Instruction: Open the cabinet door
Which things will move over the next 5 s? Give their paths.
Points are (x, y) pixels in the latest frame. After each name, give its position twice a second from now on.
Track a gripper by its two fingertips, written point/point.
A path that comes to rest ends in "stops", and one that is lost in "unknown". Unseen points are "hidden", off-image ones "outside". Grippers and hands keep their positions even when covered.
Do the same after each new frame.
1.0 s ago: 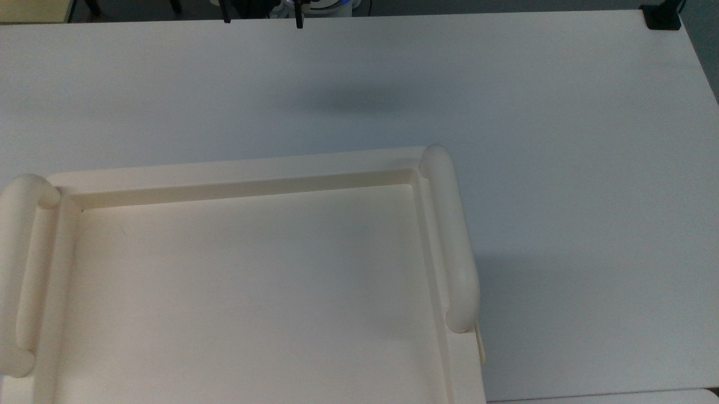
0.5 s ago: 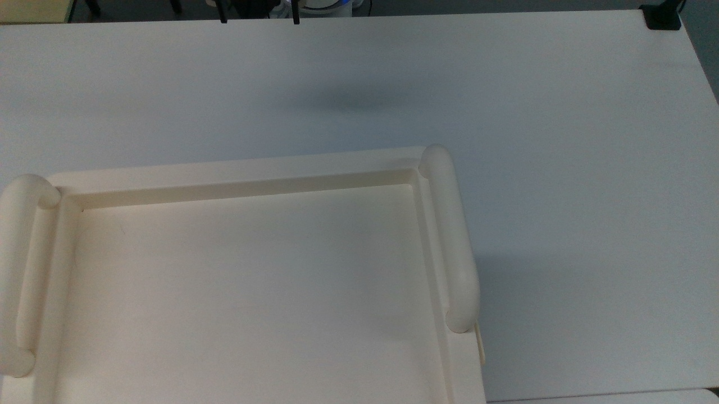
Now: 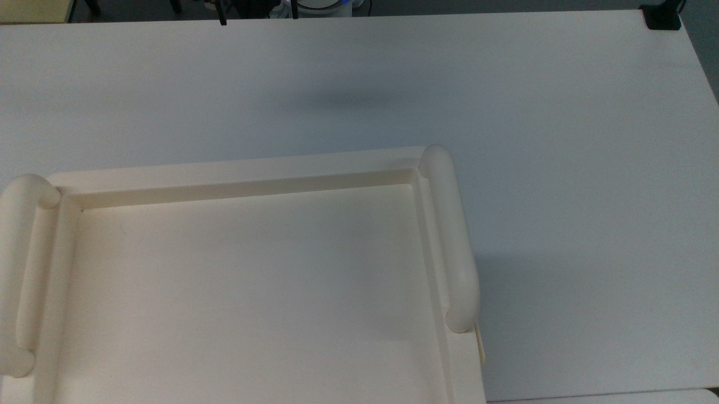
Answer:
gripper: (228, 17)/(293, 12) (264, 31)/(311, 22) (287, 70)/(337, 62) (306, 130)/(350, 125) (317, 158)/(362, 152) (333, 160)/(368, 156) (343, 174)/(378, 169) (356, 192)/(391, 186) (360, 193)/(384, 190) (366, 194)/(378, 192) (361, 175)/(373, 173)

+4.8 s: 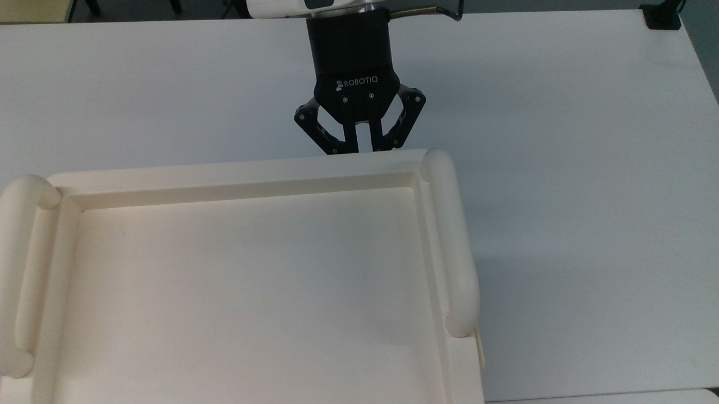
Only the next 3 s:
cream cabinet door: hidden (245, 185) (229, 167) (199, 149) (149, 134) (118, 132) (102, 135)
cream plastic cabinet with handles: (243, 301) (238, 299) (233, 299) (224, 306) stops
gripper: (364, 190)/(377, 189) (350, 149)/(362, 147) (299, 111)/(328, 108) (204, 77)/(272, 76) (108, 38)/(171, 45) outside outside

